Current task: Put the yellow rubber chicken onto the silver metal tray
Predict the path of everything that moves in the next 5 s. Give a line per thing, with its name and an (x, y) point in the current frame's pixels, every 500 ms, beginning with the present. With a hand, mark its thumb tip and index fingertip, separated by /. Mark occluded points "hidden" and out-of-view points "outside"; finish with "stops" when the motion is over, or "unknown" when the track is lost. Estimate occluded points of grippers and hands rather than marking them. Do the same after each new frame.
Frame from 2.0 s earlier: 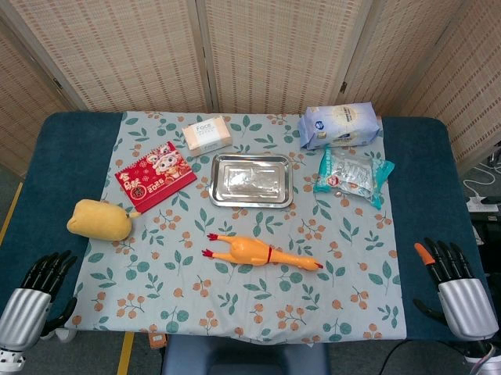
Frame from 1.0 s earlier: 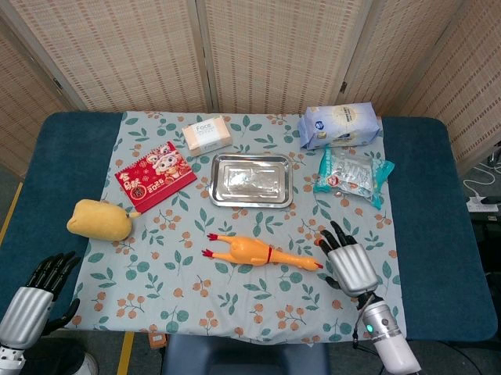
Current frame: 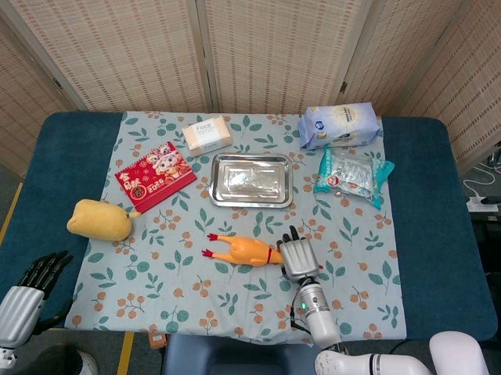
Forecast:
yellow rubber chicken: (258, 252) (254, 260) (243, 254) (227, 248) (214, 243) (210, 236) (209, 235) (211, 234) (214, 235) stops
left robot hand: (71, 300)/(72, 256) (68, 299)/(69, 255) (81, 294)/(85, 252) (139, 280)/(151, 239) (178, 264)/(192, 224) (187, 254)/(200, 216) (186, 249)/(199, 216) (187, 246)/(200, 214) (188, 247)/(202, 215) (190, 247)/(204, 208) (193, 249)/(209, 208)
right robot hand: (283, 270)/(279, 242) (279, 266)/(275, 245) (271, 261)/(265, 235) (256, 254)/(250, 228) (242, 252)/(238, 226) (237, 248)/(235, 221) stops

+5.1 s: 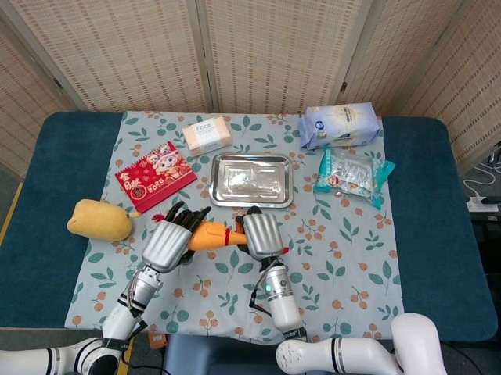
yellow rubber chicken: (215, 236) (216, 235) (217, 235) (219, 236) (219, 237) (227, 229) (250, 200) (261, 178) (248, 182) (254, 177) (258, 170)
left robot hand: (194, 249)/(211, 208) (194, 247)/(207, 216) (194, 246)/(207, 215) (195, 248)/(208, 215) (195, 250)/(209, 209) (188, 249)/(200, 208) (151, 245)/(153, 200) (144, 251)/(149, 209) stops
right robot hand: (239, 247)/(238, 218) (237, 247)/(237, 218) (238, 247)/(237, 220) (240, 248)/(239, 221) (242, 248)/(241, 221) (249, 244)/(249, 218) (271, 215)/(272, 191) (280, 195)/(283, 169) (266, 196)/(268, 174) (267, 201)/(266, 155) (271, 196)/(268, 146)

